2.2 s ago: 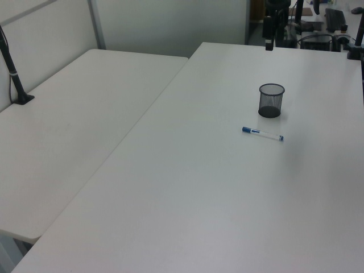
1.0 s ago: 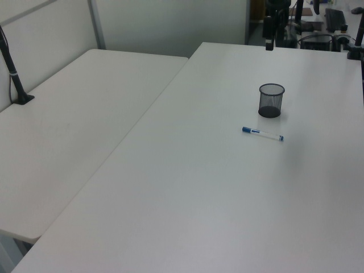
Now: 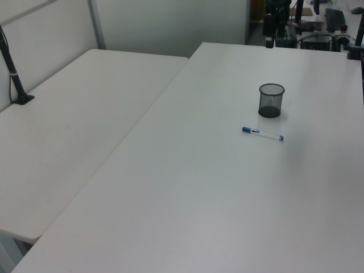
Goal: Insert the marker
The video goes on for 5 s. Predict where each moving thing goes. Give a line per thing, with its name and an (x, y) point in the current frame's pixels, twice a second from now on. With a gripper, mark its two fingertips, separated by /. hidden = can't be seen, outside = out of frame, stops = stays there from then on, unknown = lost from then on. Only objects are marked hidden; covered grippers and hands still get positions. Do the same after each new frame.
gripper: (280, 38)/(270, 48) (280, 38)/(270, 47) (280, 38)/(270, 47) (274, 51)/(267, 60) (266, 79)/(260, 89) (264, 87)/(258, 97) (266, 88)/(261, 96) (254, 110)/(249, 119) (252, 116)/(248, 124) (253, 124)/(250, 132) (252, 130)/(250, 136)

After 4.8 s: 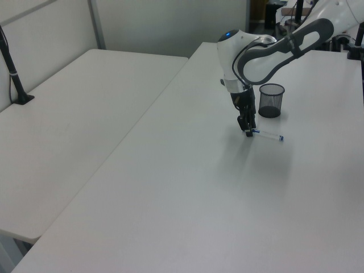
blue and white marker: (263, 134) (263, 133) (262, 114) (263, 83) (268, 55) (263, 61) (258, 75) (260, 78) (262, 82) (263, 85) (268, 96)
gripper: (253, 129)/(250, 136) (252, 132)/(251, 134) (250, 122)/(249, 124) (252, 78)/(250, 80) (259, 50)/(257, 52) (254, 56)/(253, 58) (249, 69)/(247, 71) (251, 73)/(249, 75) (253, 77)/(251, 79) (254, 80)/(253, 82) (258, 78)/(252, 85)

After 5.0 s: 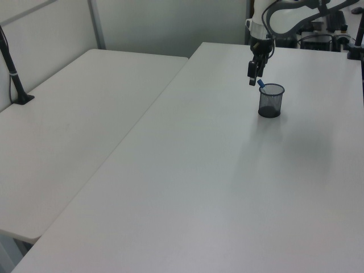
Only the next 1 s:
gripper: (259, 78)/(252, 85) (267, 62)/(258, 72) (273, 45)/(264, 54)

